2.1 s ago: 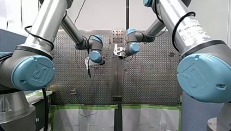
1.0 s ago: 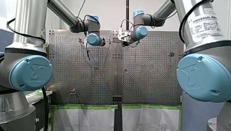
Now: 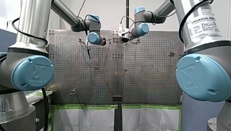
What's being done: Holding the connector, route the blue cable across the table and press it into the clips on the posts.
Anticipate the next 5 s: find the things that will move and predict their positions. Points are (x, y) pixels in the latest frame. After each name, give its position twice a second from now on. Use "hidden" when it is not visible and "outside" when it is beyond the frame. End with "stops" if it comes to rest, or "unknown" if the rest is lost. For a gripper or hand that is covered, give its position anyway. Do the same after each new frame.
robot's left gripper: (105, 42) (105, 42) (103, 43) (103, 46) (103, 46) (101, 45) (104, 43) (107, 45) (108, 39) (115, 40) (115, 37)
robot's right gripper: (121, 41) (125, 42) (124, 41) (123, 43) (123, 43) (124, 43) (125, 41) (125, 41) stops

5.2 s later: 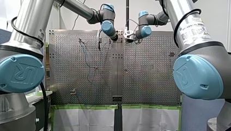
robot's left gripper: (117, 38) (118, 36) (119, 37) (119, 39) (118, 42) (119, 41) (119, 43) (119, 42) (121, 42) (118, 42) (118, 45)

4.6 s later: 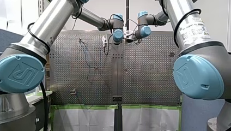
blue cable with connector: (92, 72) (92, 72) (92, 72) (93, 71) (93, 70) (94, 69) (95, 69) stops
robot's left gripper: (118, 42) (118, 46) (116, 54) (114, 62) (117, 64) (119, 68) (119, 70) (121, 70) (122, 74) (122, 73) (120, 72)
robot's right gripper: (126, 41) (126, 46) (126, 52) (127, 58) (131, 63) (134, 66) (134, 69) (135, 71) (135, 69) (136, 71) (137, 71)

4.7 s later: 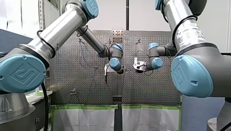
robot's left gripper: (122, 71) (119, 73) (119, 72) (120, 72) (121, 70) (122, 66) (128, 66) (134, 69) (134, 75) (137, 78) (138, 70)
robot's right gripper: (137, 71) (137, 72) (139, 71) (139, 71) (139, 71) (141, 71) (143, 71) (145, 71) stops

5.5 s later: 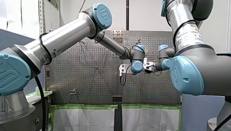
blue cable with connector: (99, 67) (99, 67) (99, 67) (99, 67) (99, 67) (99, 67) (99, 67) (100, 66) (100, 65) stops
robot's left gripper: (135, 71) (134, 69) (136, 72) (134, 73) (134, 74) (133, 74) (137, 66) (138, 56) (136, 50) (132, 49) (134, 45)
robot's right gripper: (145, 71) (144, 71) (144, 71) (144, 72) (144, 72) (144, 72) (145, 68) (146, 60) (148, 55) (149, 49) (150, 44)

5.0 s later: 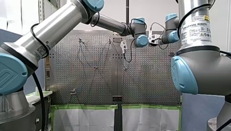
robot's left gripper: (134, 45) (138, 40) (136, 41) (135, 42) (134, 42) (133, 42) (134, 42) (136, 44) (137, 39) (140, 43) (137, 37)

